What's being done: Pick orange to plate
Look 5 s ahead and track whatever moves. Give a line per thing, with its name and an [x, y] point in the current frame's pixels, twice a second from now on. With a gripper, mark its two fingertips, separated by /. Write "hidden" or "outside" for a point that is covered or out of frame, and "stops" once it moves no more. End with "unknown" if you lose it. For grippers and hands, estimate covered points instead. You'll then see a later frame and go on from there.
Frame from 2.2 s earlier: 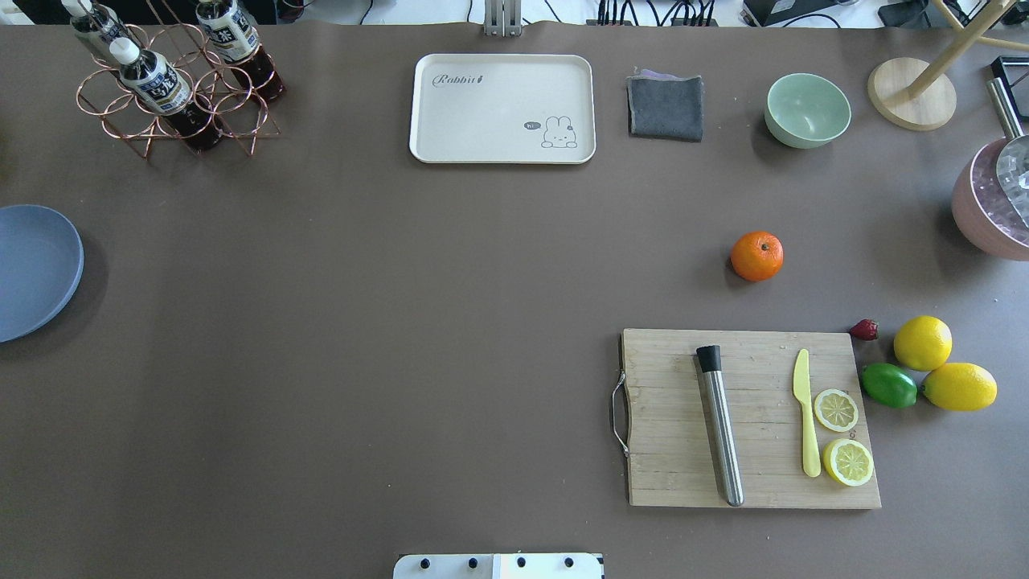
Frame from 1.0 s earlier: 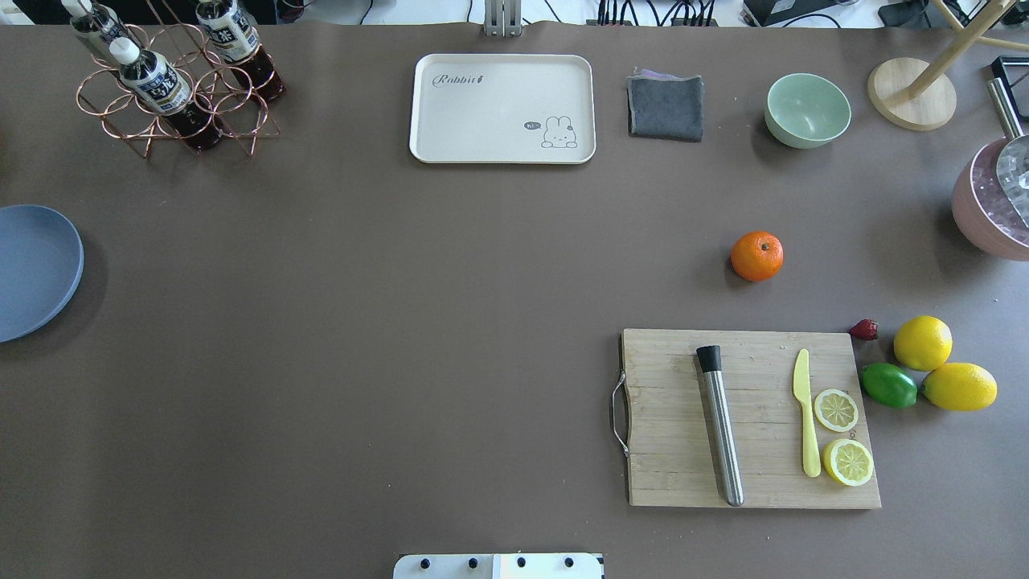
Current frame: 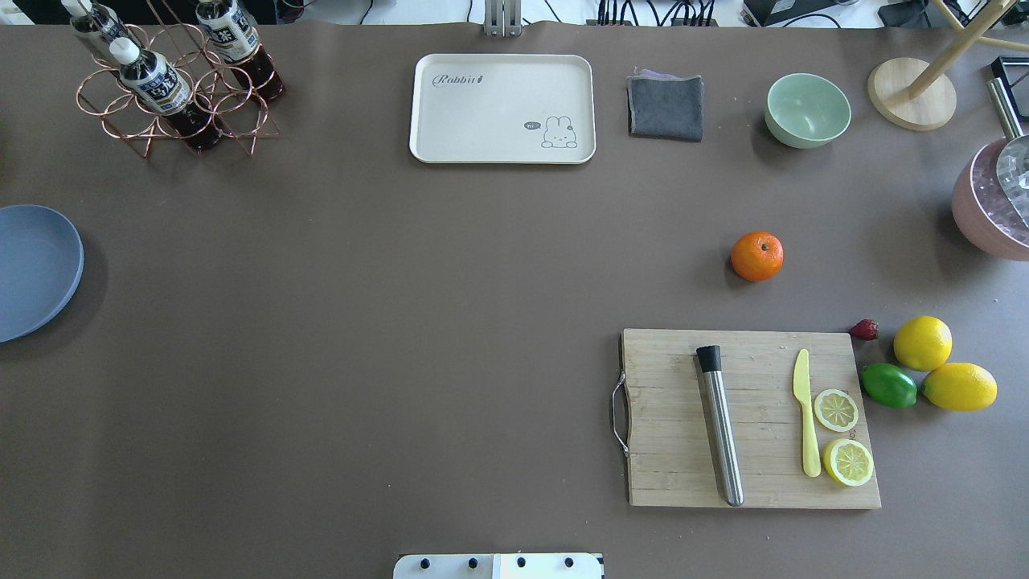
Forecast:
blue plate: [3, 273] [3, 273] [3, 273] [3, 273] [3, 273] [3, 273] [3, 273] [3, 273] [12, 272] [93, 261] [175, 251]
robot's left gripper: outside outside outside outside outside outside outside outside outside outside [33, 227]/[35, 226]
robot's right gripper: outside outside outside outside [943, 269]/[990, 258] [899, 258]/[947, 251] [871, 258]/[921, 250] [847, 261]/[898, 252] [846, 261]/[897, 252] [841, 260]/[893, 252] [837, 259]/[889, 251]

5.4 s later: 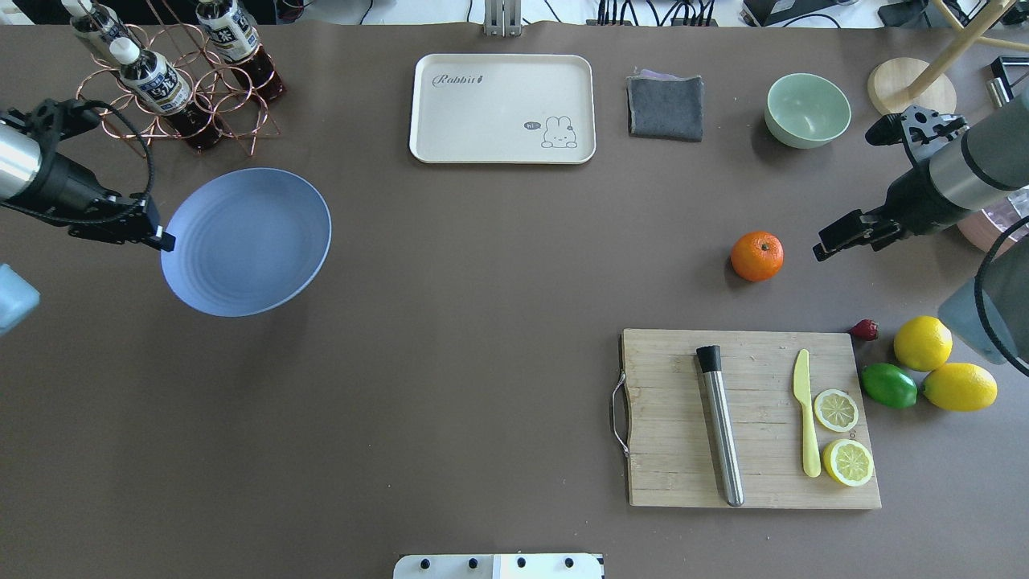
blue plate: [246, 241] [355, 280] [463, 320] [489, 331] stops
orange: [756, 256] [756, 256] [756, 256] [756, 256] [756, 256] [752, 252] [680, 250] [572, 287] [528, 314] [497, 335] [497, 339]
robot's left gripper: [171, 247]/[173, 246] [327, 294]/[329, 294] [399, 330]/[401, 330] [412, 338]/[414, 338] [411, 338]/[414, 337] [398, 337]/[424, 332] [335, 321]/[383, 309] [223, 277]/[274, 268] [190, 270]/[240, 261] [183, 275]/[233, 266] [183, 274]/[233, 265]
robot's right gripper: [813, 253]/[865, 243] [768, 240]/[819, 228] [738, 240]/[790, 228] [730, 249]/[780, 236] [730, 255]/[780, 242] [729, 252]/[769, 242] [658, 238]/[701, 233] [532, 284]/[579, 285] [471, 321]/[520, 322] [470, 328]/[519, 329] [471, 336]/[519, 336]

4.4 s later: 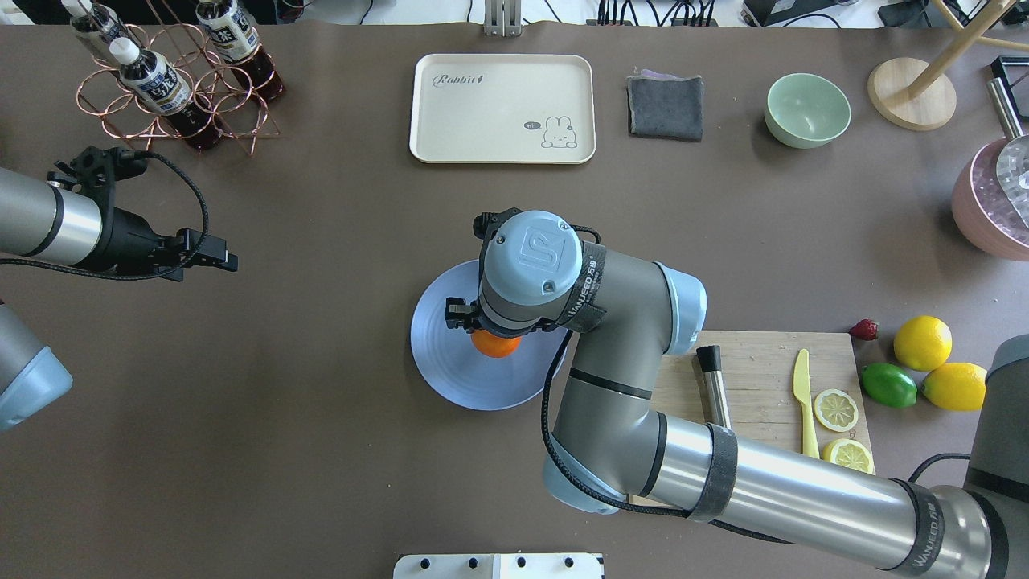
robot's left gripper: [183, 274]/[234, 265] [183, 275]/[233, 266] [183, 274]/[233, 265] [178, 268]/[228, 258] [100, 220]/[149, 211] outside outside outside outside outside outside
robot's right gripper: [469, 325]/[518, 326] [471, 333]/[519, 334] [470, 337]/[518, 337] [462, 330]/[524, 330] [573, 250]/[635, 252] [836, 218]/[892, 206] outside outside stops

